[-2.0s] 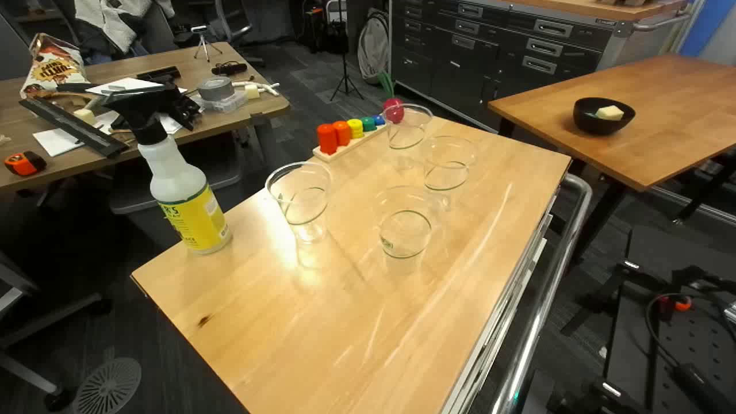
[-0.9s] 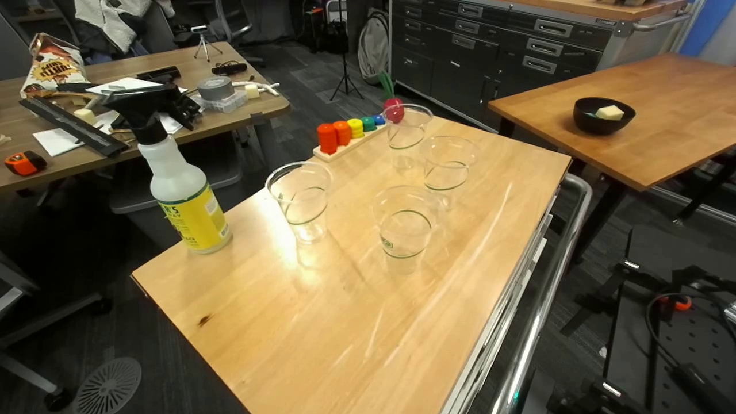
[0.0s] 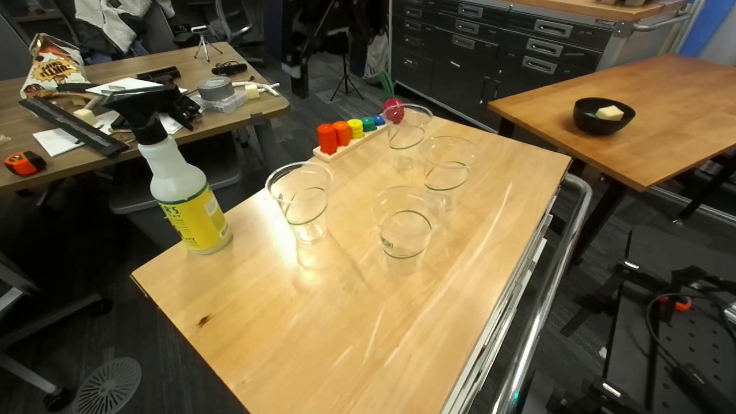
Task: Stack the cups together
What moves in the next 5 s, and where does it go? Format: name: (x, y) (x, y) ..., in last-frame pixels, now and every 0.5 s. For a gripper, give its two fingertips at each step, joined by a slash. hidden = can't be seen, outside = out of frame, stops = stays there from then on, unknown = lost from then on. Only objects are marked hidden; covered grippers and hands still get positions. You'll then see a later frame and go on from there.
clear plastic cup with green stripe: (302, 202) (302, 202) (302, 202) (302, 203) (304, 199) (308, 183) (322, 53) (388, 33) (414, 76) (413, 110) (411, 120)
gripper: (354, 76)/(302, 97) (345, 117)/(301, 139) (348, 152)/(305, 175) (339, 173)/(319, 183) (328, 182)/(325, 183) (335, 164)/(331, 165) (360, 25)/(355, 24) (424, 2)/(420, 2) (446, 52)/(442, 52) (443, 89)/(439, 89) (440, 105)/(436, 104)

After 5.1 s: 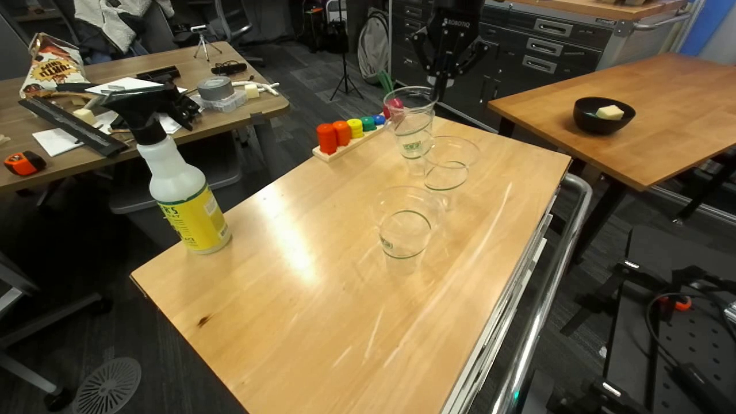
clear plastic cup with green stripe: (411, 123) (409, 122) (415, 132) (420, 141) (420, 141) (419, 141) (411, 134) (394, 115) (407, 100) (427, 85) (447, 71)
clear plastic cup with green stripe: (414, 140) (413, 141) (417, 143) (420, 146) (420, 146) (419, 146) (411, 139) (395, 121) (408, 106) (427, 93) (446, 79)
gripper: (438, 104)/(435, 103) (436, 99)/(433, 99) (447, 114)/(438, 113) (468, 114)/(432, 114) (472, 113)/(427, 114) (457, 132)/(427, 134) (443, 136)/(438, 136) (422, 118)/(418, 118) (402, 49)/(398, 48) (437, 6)/(432, 4) (482, 52)/(477, 50)

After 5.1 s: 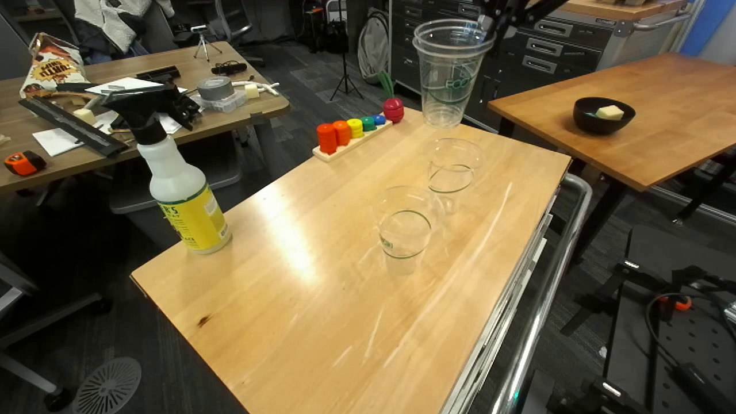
clear plastic cup with green stripe: (450, 69) (466, 103) (469, 133) (469, 155) (467, 171) (462, 171) (462, 171) (461, 171) (454, 169) (435, 145) (402, 89)
clear plastic cup with green stripe: (449, 77) (465, 111) (468, 140) (468, 160) (466, 175) (462, 176) (462, 176) (461, 176) (454, 173) (436, 150) (402, 96)
clear plastic cup with green stripe: (453, 176) (453, 176) (458, 176) (462, 178) (464, 180) (461, 181) (461, 181) (460, 181) (455, 178) (437, 155) (402, 103)
gripper: (485, 60)/(480, 58) (502, 95)/(497, 94) (502, 123)/(497, 122) (491, 138)/(481, 136) (509, 140)/(467, 133) (525, 138)/(471, 138) (533, 146)/(481, 155) (499, 157)/(470, 162) (477, 155)/(471, 156) (465, 143)/(460, 143) (428, 72)/(422, 70)

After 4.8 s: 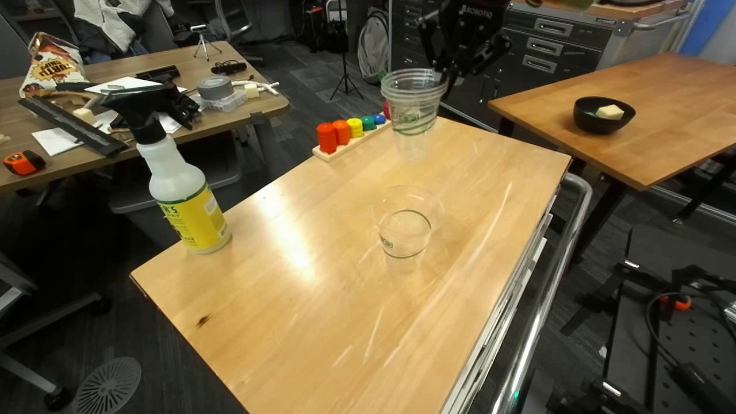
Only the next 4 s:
clear plastic cup with green stripe: (414, 109) (385, 60) (401, 87) (421, 120) (429, 151) (426, 171) (423, 185) (423, 199) (423, 212)
clear plastic cup with green stripe: (414, 115) (384, 69) (400, 96) (420, 129) (428, 158) (425, 177) (422, 191) (422, 204) (422, 217)
clear plastic cup with green stripe: (414, 121) (384, 77) (400, 104) (419, 136) (427, 165) (423, 184) (421, 197) (422, 209) (422, 222)
gripper: (441, 101)/(436, 100) (419, 49)/(413, 47) (440, 72)/(434, 70) (462, 110)/(457, 109) (461, 133)/(455, 133) (458, 157)/(453, 158) (453, 163)/(447, 163) (469, 159)/(433, 163) (492, 124)/(436, 132)

